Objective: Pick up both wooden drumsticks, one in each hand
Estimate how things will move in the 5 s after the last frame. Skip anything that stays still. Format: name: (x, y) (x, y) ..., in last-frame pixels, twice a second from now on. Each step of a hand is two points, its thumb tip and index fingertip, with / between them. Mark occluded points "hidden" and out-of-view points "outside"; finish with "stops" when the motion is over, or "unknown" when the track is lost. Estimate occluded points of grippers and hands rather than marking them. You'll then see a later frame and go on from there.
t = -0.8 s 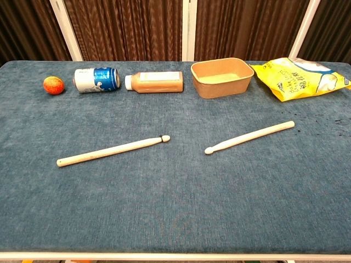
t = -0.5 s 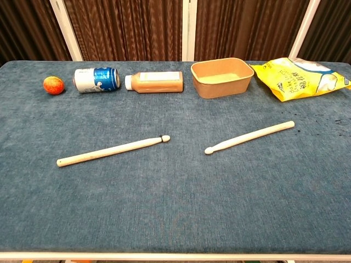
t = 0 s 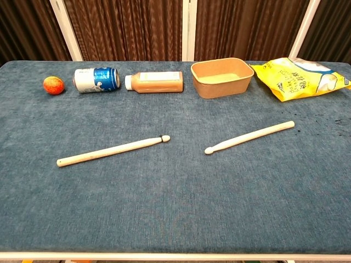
plain wooden drumstick: (250, 137) (250, 137) (250, 137) (250, 137) (249, 136) (247, 136) (253, 123) (289, 74) (325, 41) (320, 60) (316, 68)
left robot hand: outside outside outside outside outside outside outside outside (71, 128)/(80, 106) (84, 154)/(91, 134) (87, 162)/(89, 145)
right robot hand: outside (295, 119)/(274, 98) (284, 129)/(271, 113) (275, 136)/(269, 125) (272, 133)/(268, 126) (270, 132)/(266, 126) (278, 121)/(274, 113) (292, 105)/(286, 94) outside outside (349, 81)/(345, 68)

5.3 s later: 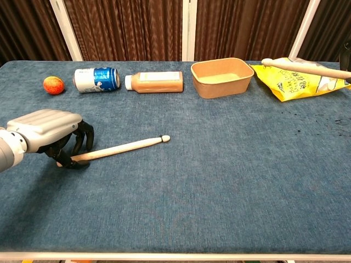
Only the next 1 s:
plain wooden drumstick: (315, 70) (315, 75) (307, 78)
wooden drumstick with black band: (113, 151) (112, 145) (114, 110)
left robot hand: (88, 164)/(89, 149) (90, 157)/(90, 147) (91, 127)/(89, 118)
right robot hand: (346, 81)/(344, 70) (347, 85)/(345, 75) (335, 95)/(334, 86)

